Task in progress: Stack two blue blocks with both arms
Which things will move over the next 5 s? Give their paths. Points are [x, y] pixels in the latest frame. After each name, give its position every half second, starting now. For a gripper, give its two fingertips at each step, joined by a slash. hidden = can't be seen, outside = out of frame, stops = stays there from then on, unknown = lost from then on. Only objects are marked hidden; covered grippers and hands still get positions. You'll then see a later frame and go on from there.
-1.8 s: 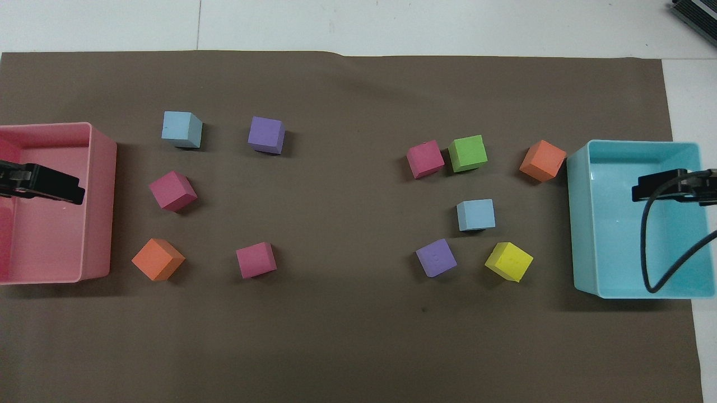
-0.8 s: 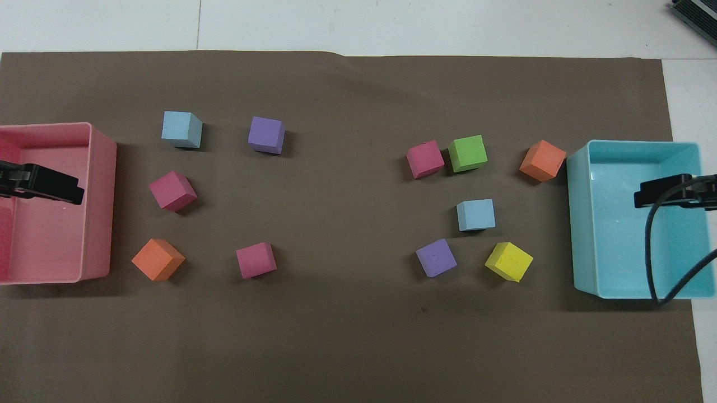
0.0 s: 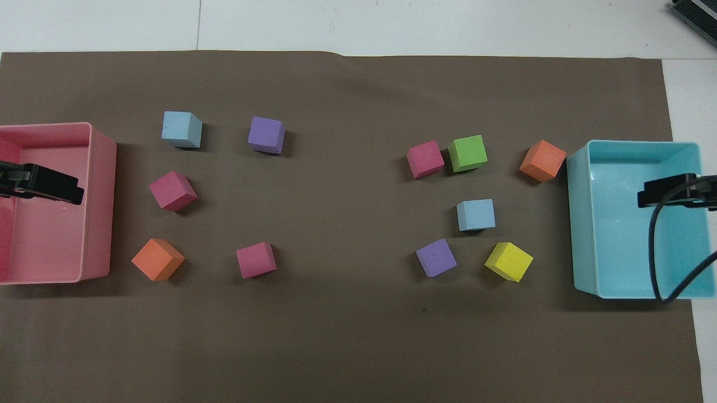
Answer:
robot's right gripper: [707, 202]/[642, 199] [707, 202]/[642, 199] [707, 202]/[642, 199] [707, 202]/[642, 199] [707, 202]/[642, 199] [707, 202]/[642, 199] [707, 202]/[642, 199] [695, 200]/[631, 198] [583, 179]/[530, 183] [525, 182]/[480, 184] [503, 200]/[463, 201]

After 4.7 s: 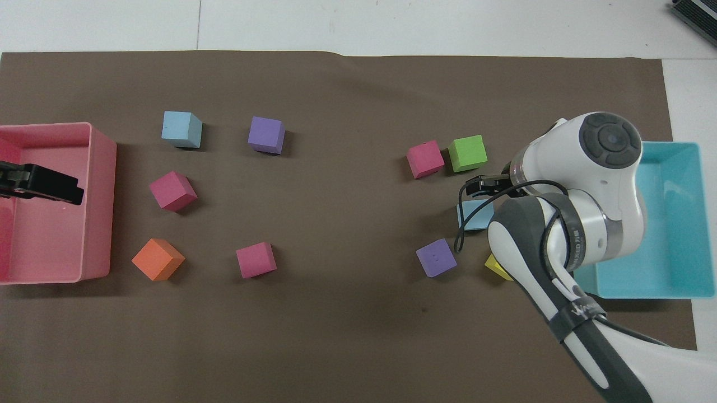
light blue block: [476, 215] [476, 215] [476, 215] [476, 215] [478, 212] [481, 196] [445, 188] hidden [338, 208] stops
robot's right gripper: [517, 190]/[474, 191] [495, 201]/[456, 202] [491, 208]/[453, 211] [489, 213]/[454, 215] [484, 211]/[460, 213] [494, 194]/[467, 197] [466, 183]/[437, 187] [396, 189]/[368, 190] [358, 202]/[331, 203] [347, 210]/[321, 213] [351, 215]/[326, 217]

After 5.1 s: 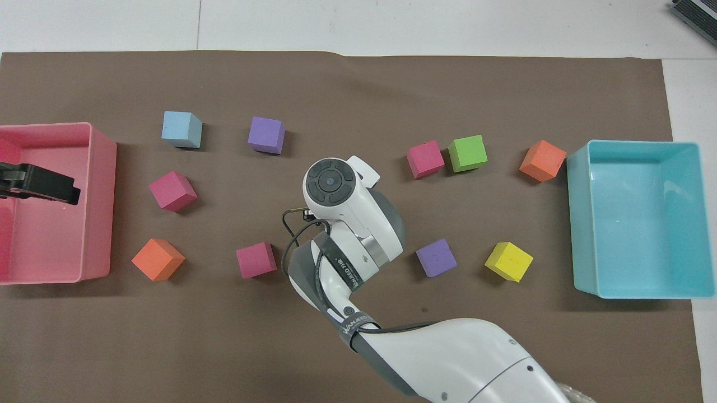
robot's left gripper: [64, 194]/outside [63, 194]/outside [60, 190]/outside [87, 156]/[23, 149] [131, 126]/[77, 121] [165, 111]/[120, 106] [181, 110]/[139, 105] [195, 125]/[156, 121] [199, 128]/[160, 125] [198, 132]/[162, 129] [191, 133]/[167, 131]
robot's right gripper: [352, 214]/[327, 216] [353, 215]/[328, 215] [358, 213]/[325, 214] [368, 198]/[327, 197] [388, 187]/[344, 184] [406, 184]/[366, 175] [395, 191]/[369, 180] [373, 194]/[373, 194] [367, 196]/[367, 196] [371, 200]/[370, 199] [370, 206]/[369, 206]

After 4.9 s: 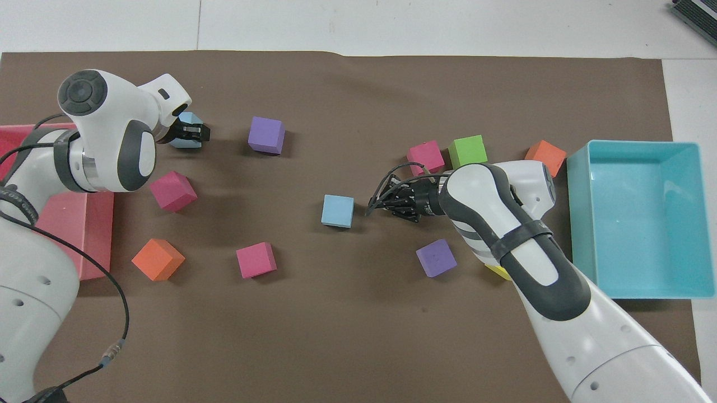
light blue block: [185, 129] [198, 129] [275, 148] [320, 183] [333, 202] [334, 203] hidden hidden hidden hidden hidden
robot's left gripper: [193, 133]/[168, 131] [206, 133]/[180, 131] [290, 152]/[264, 150] [340, 184]/[315, 178] [345, 203]/[321, 197] [347, 206]/[323, 202] [344, 212]/[319, 208] [342, 214]/[317, 211] [344, 212]/[318, 209] [350, 213]/[313, 208] [351, 213]/[312, 207]

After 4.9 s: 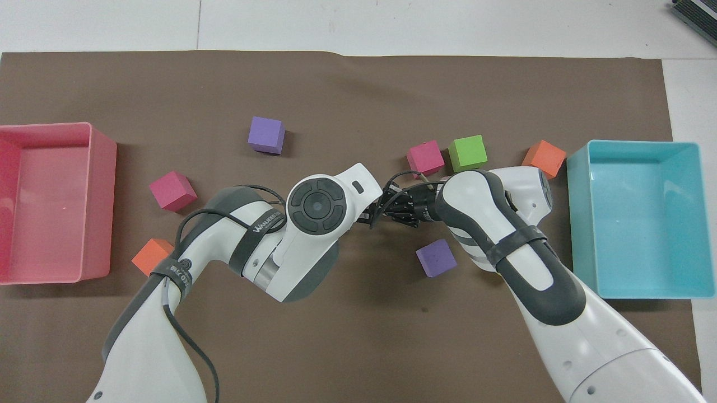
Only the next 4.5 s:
robot's left gripper: [350, 213]/[313, 207] [352, 208]/[310, 202] [304, 191]/[256, 186] [216, 186]/[163, 178] [123, 178]/[63, 167] [66, 168]/outside [70, 181]/[3, 173] [74, 184]/[8, 175] [69, 182]/[2, 173] [68, 181]/[0, 173]
robot's right gripper: [370, 209]/[370, 209] [370, 209]/[370, 209] [378, 208]/[378, 208] [427, 193]/[405, 190] [502, 176]/[462, 180] [572, 184]/[527, 186] [633, 173]/[579, 177] [681, 179]/[619, 183] [688, 193]/[624, 197] [690, 199]/[625, 204]

